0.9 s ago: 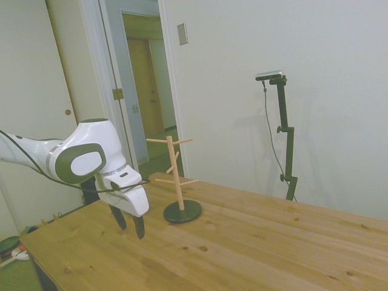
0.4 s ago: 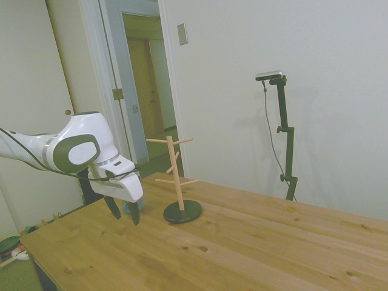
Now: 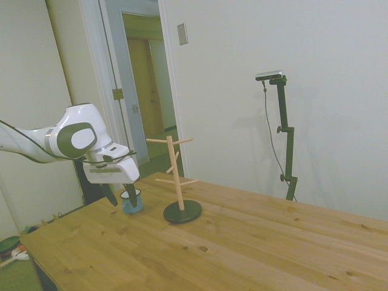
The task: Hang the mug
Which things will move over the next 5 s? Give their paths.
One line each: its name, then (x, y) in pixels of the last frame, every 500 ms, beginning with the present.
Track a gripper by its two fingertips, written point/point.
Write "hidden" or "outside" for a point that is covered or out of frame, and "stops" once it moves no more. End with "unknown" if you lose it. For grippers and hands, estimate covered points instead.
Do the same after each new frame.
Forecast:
blue mug: (132, 201) (132, 201) (132, 201) (132, 201) (132, 201) (132, 201) (133, 201) (134, 201) (136, 200) (141, 191) (145, 181)
gripper: (134, 207)/(117, 205) (129, 190)/(113, 193) (128, 186)/(113, 190) (128, 191)/(113, 195) (129, 196)/(115, 199) (130, 197)/(116, 201) (131, 198)/(122, 200) (129, 199)/(126, 200) (130, 198)/(130, 198) (138, 183)/(138, 183) (138, 178)/(138, 178)

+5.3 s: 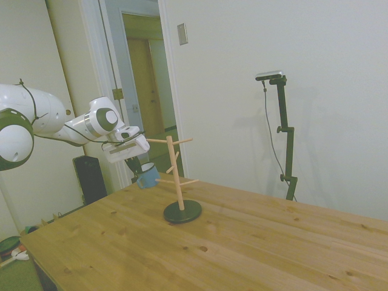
blue mug: (148, 176) (144, 159) (141, 144) (143, 136) (150, 134) (154, 132) (158, 132) (163, 132) (161, 140) (152, 157) (158, 158)
gripper: (141, 175)/(141, 175) (137, 161)/(137, 161) (133, 142)/(133, 142) (135, 135)/(135, 135) (142, 134)/(142, 134) (145, 132)/(145, 132) (150, 131)/(150, 131) (154, 132)/(154, 132) (156, 133)/(156, 133) (156, 132)/(153, 132) (150, 129)/(139, 131)

